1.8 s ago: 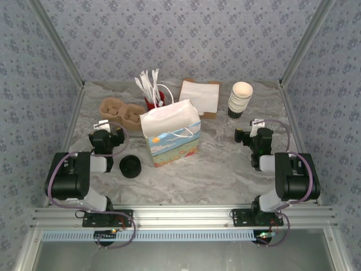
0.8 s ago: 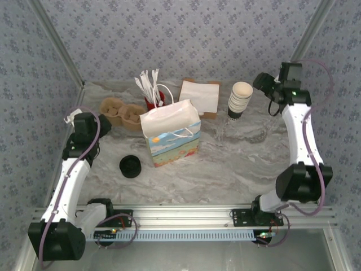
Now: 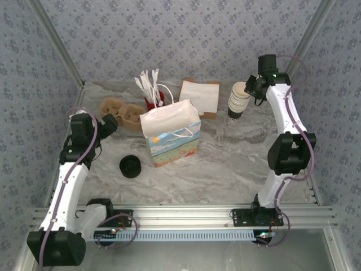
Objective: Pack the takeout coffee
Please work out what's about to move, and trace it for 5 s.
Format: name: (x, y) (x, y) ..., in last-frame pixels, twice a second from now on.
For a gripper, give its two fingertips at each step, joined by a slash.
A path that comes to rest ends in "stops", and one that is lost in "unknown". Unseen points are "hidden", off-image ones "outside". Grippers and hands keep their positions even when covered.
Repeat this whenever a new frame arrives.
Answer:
green paper cup: (241, 95) (240, 94) (240, 94) (240, 94) (240, 89) (239, 97) (234, 122) (228, 145) (222, 151) stops
robot's left gripper: (93, 131)/(110, 119) (93, 131)/(110, 119) (93, 131)/(110, 119) (94, 131)/(111, 119) (94, 131)/(111, 119) (95, 131)/(112, 119) (100, 138)/(118, 128) (109, 158)/(125, 149) (118, 167)/(128, 161) (120, 167)/(126, 163) (121, 166)/(125, 164)
robot's right gripper: (249, 90)/(254, 93) (250, 90)/(252, 91) (252, 87)/(253, 88) (249, 88)/(254, 91) (250, 91)/(251, 92) (254, 77)/(255, 77) (256, 84)/(257, 84) (239, 146)/(240, 146) (232, 147)/(233, 147) (228, 146)/(232, 147) (228, 140)/(235, 142)

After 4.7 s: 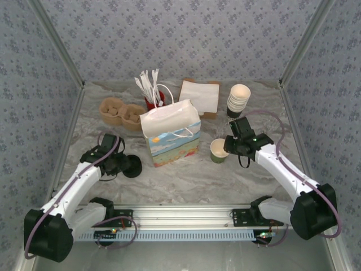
black cup lid: (131, 164) (133, 163) (128, 154) (120, 141) (122, 132) (133, 128) (135, 126) (137, 124) (148, 119) (182, 112) (198, 125)
robot's left gripper: (120, 167)/(126, 164) (122, 166)/(124, 165) (118, 159)/(120, 158) (109, 146)/(110, 145) (111, 135)/(113, 134) (123, 129)/(125, 129) (126, 126)/(128, 126) (127, 126)/(129, 125) (126, 118)/(138, 118) (149, 111)/(158, 119) (187, 125)/(189, 138)
robot's right gripper: (228, 146)/(233, 147) (229, 136)/(236, 138) (223, 130)/(230, 132) (194, 123)/(202, 123) (150, 122)/(159, 122) (138, 122)/(149, 120) (143, 122)/(152, 121) (146, 122)/(151, 122) (156, 117)/(157, 117) (195, 109)/(195, 110) (212, 126)/(212, 126)

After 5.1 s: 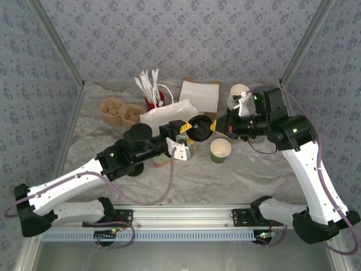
black cup lid: (200, 128) (202, 126) (205, 124) (214, 126) (229, 139) (231, 151) (210, 145) (208, 142) (220, 146) stops
colorful paper bag: (171, 133) (171, 133) (171, 133) (171, 133) (171, 133) (171, 133) (165, 131) (158, 129) stops
robot's left gripper: (191, 126)/(192, 138) (193, 127)/(194, 134) (196, 132)/(196, 135) (208, 129)/(209, 132) (224, 141)/(225, 142) (225, 152)/(226, 153) (206, 146)/(207, 146) (202, 144)/(203, 144) (215, 146)/(216, 146) stops
robot's right gripper: (213, 128)/(213, 128) (215, 126)/(215, 127) (216, 124)/(221, 128) (251, 111)/(257, 119) (255, 119)/(260, 127) (254, 120)/(259, 128) (253, 122)/(258, 130) (253, 122)/(259, 130) (247, 128)/(252, 136) (235, 135)/(241, 143) (230, 137)/(236, 145)

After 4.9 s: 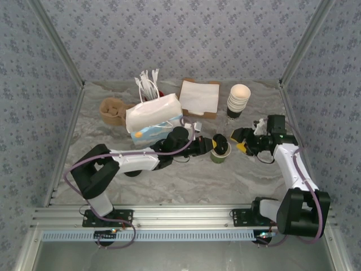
robot's left gripper: (214, 145)/(215, 144) (213, 148)/(217, 146) (210, 151)/(218, 149) (211, 152)/(221, 151) (211, 151)/(224, 152) (210, 148)/(224, 150) (211, 150)/(224, 152) (206, 146)/(219, 146) (209, 147)/(218, 146) stops
robot's right gripper: (230, 137)/(236, 145) (228, 138)/(235, 146) (227, 138)/(233, 146) (226, 138)/(233, 146) (226, 140)/(233, 147) (226, 141)/(233, 148) (227, 141)/(234, 148) (228, 142)/(235, 148) (228, 147)/(234, 153) stops

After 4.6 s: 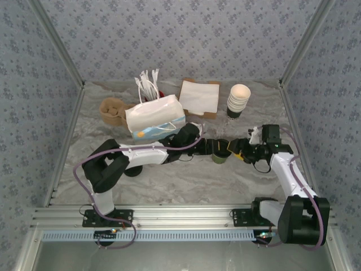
robot's left gripper: (210, 148)/(218, 147) (211, 149)/(218, 148) (209, 148)/(218, 147) (208, 148)/(218, 147) (208, 147)/(219, 147) (206, 131)/(220, 133) (137, 89)/(156, 90) (89, 107)/(106, 101) (107, 106)/(121, 104) (117, 109)/(129, 109) (118, 111)/(128, 111)
robot's right gripper: (227, 148)/(234, 154) (226, 148)/(233, 153) (227, 144)/(234, 150) (228, 142)/(234, 148) (228, 142)/(235, 147) (231, 131)/(239, 137) (212, 110)/(222, 113) (187, 105)/(198, 106) (178, 102)/(188, 103) (176, 102)/(186, 102) (175, 102)/(185, 103)

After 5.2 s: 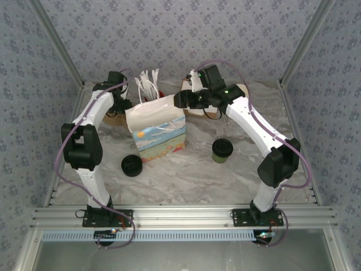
brown pulp cup carrier: (122, 112) (122, 111) (117, 99) (103, 85) (126, 93) (147, 99) (157, 100) (160, 99) (160, 100) (159, 101) (156, 102)
robot's left gripper: (118, 111)/(127, 112) (119, 110)/(127, 111) (108, 96)/(117, 96) (89, 85)/(100, 84) (114, 95)/(122, 93) (144, 100)/(150, 97) (151, 102)/(157, 100) (155, 100)/(160, 97) (154, 101)/(159, 98) (153, 102)/(158, 99) (151, 102)/(156, 100)
robot's right gripper: (175, 103)/(185, 103) (174, 103)/(184, 103) (174, 103)/(184, 104) (172, 105)/(182, 105) (178, 109)/(183, 110) (188, 115)/(190, 115) (192, 119)/(195, 120) (193, 100)/(200, 101) (172, 98)/(178, 94) (167, 102)/(172, 98) (169, 104)/(176, 100)

